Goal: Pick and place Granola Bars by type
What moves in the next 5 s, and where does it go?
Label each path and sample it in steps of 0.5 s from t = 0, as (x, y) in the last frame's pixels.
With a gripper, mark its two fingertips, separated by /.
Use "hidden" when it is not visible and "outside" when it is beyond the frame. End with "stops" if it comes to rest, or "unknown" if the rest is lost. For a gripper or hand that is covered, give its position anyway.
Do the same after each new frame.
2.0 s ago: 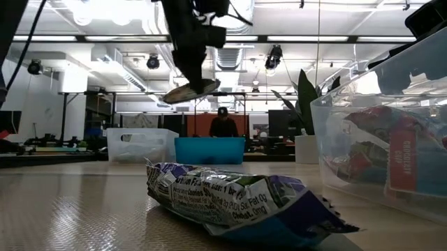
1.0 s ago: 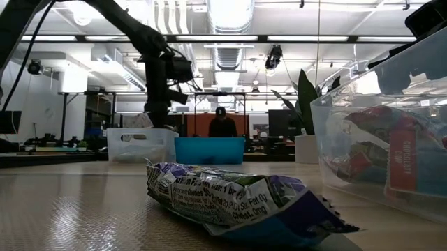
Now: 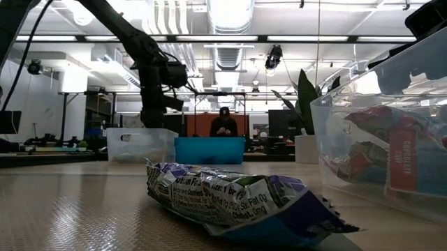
purple and blue wrapped granola bar: (246, 204) (246, 204) (246, 204) (246, 204) (246, 204) (246, 204) (246, 203) (244, 202) (243, 202) (241, 184) (238, 102)
robot's left gripper: (157, 136)/(156, 138) (161, 110)/(161, 113) (154, 87)/(151, 89) (156, 57)/(133, 58) (152, 45)/(118, 46) (135, 72)/(73, 63) (157, 114)/(71, 120) (188, 151)/(96, 171) (191, 173)/(115, 196) (168, 179)/(164, 181) (179, 108)/(179, 108)

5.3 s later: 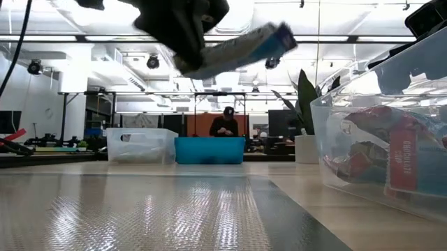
purple and blue wrapped granola bar: (236, 52) (211, 51) (189, 73) (203, 86) (224, 96) (226, 116) (224, 131) (223, 141) (223, 145) stops
robot's left gripper: (197, 65)/(197, 65) (188, 56)/(188, 56) (172, 77)/(172, 77) (190, 84)/(190, 84) (214, 93)/(214, 93) (216, 113)/(216, 113) (215, 126)/(215, 126) (219, 136)/(219, 136) (220, 138)/(223, 137) (220, 136)/(230, 133) (223, 111)/(237, 106)

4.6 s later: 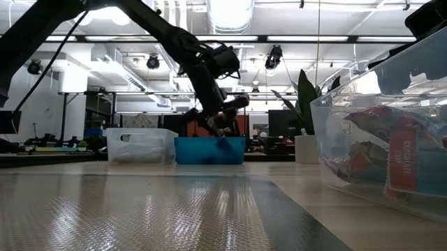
robot's left gripper: (219, 135)/(230, 131) (225, 103)/(239, 97) (222, 64)/(236, 56) (189, 64)/(199, 52) (157, 51)/(153, 28) (121, 76)/(110, 54) (110, 82)/(95, 59) (108, 71)/(92, 47) (107, 67)/(91, 43) stops

